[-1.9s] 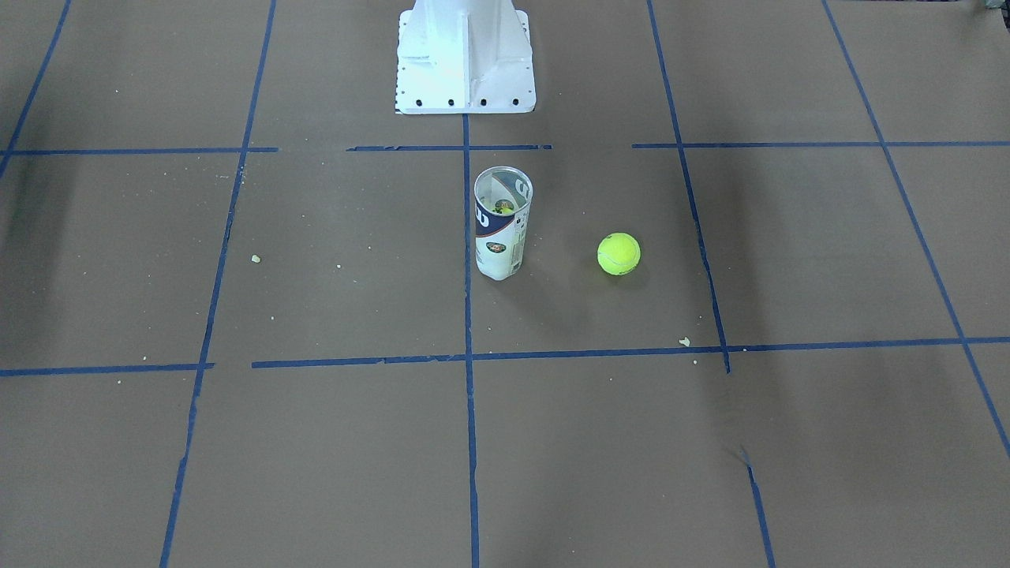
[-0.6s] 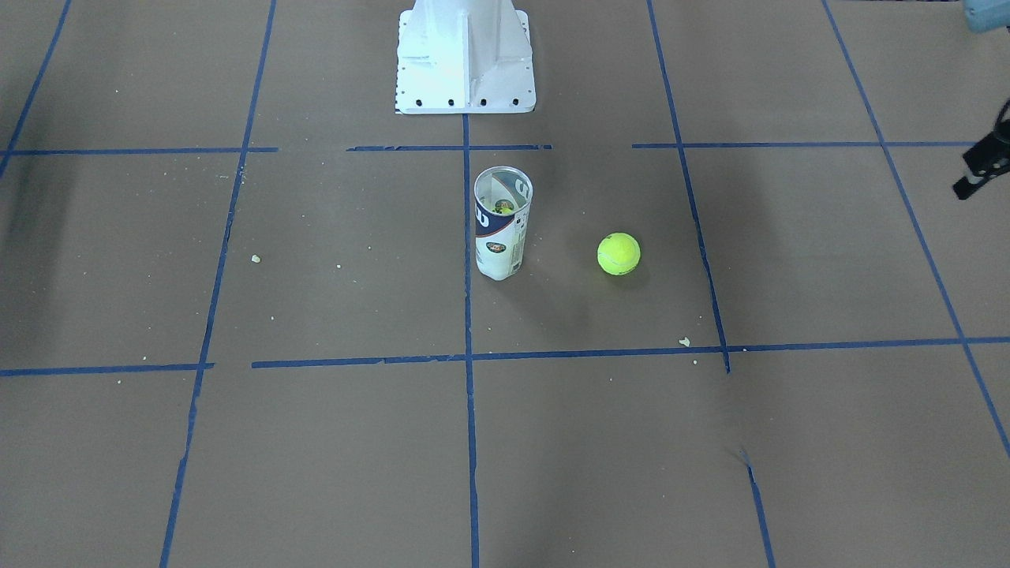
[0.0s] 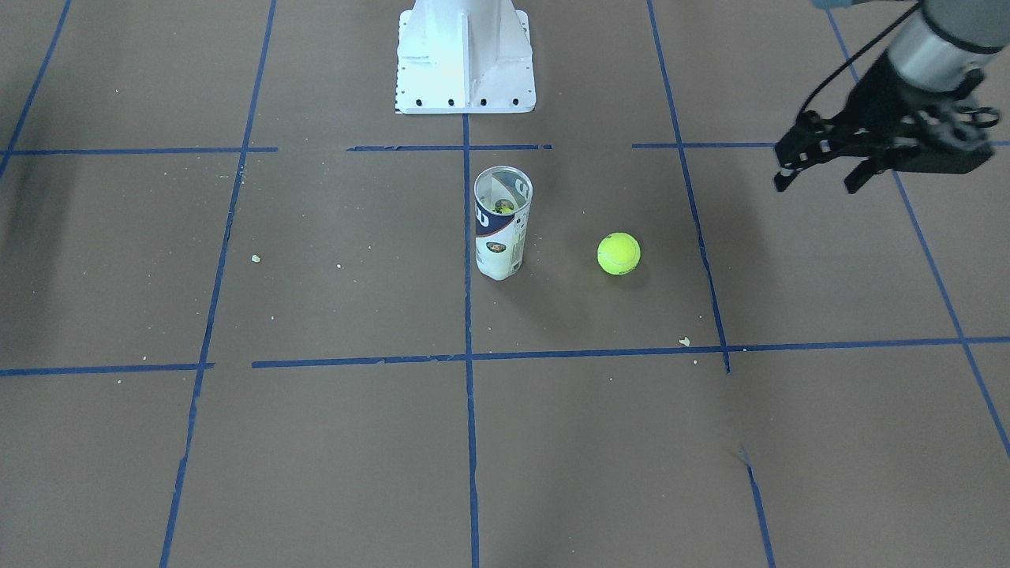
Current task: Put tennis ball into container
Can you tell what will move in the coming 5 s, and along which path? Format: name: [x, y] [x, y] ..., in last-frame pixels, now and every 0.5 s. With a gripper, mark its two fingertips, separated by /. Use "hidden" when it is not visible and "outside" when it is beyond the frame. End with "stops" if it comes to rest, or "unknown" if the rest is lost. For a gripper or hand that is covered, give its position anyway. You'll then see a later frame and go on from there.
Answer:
yellow tennis ball: [619, 254] [619, 254] [619, 254] [619, 254] [619, 254] [619, 254] [617, 255] [628, 243] [659, 214] [626, 196] [567, 183]
black robot gripper: [778, 189]/[851, 191] [714, 213]/[778, 214] [650, 237]/[705, 236] [595, 257]/[642, 256] [593, 257]/[642, 256] [591, 257]/[642, 257] [593, 258]/[639, 257] [608, 247]/[650, 245] [636, 218]/[683, 215] [602, 200]/[651, 198] [544, 187]/[592, 186]

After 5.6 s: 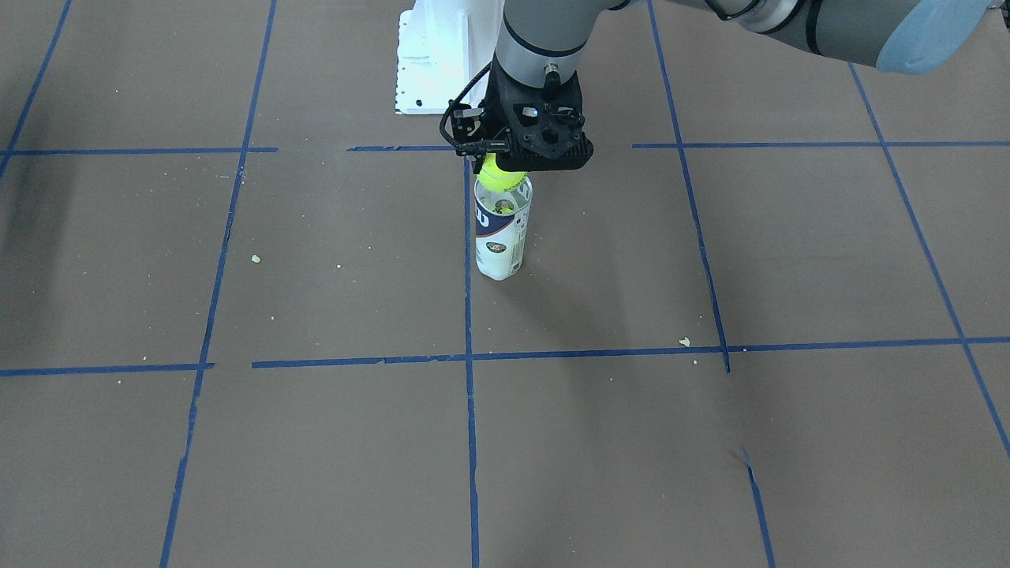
yellow tennis ball: [500, 169] [503, 185] [501, 198] stops
black robot gripper: [477, 172]/[526, 172] [479, 179]/[528, 179] [480, 159]/[549, 160] [604, 179]/[682, 183] [777, 217]/[859, 225] [876, 238]/[959, 249] outside outside outside outside outside

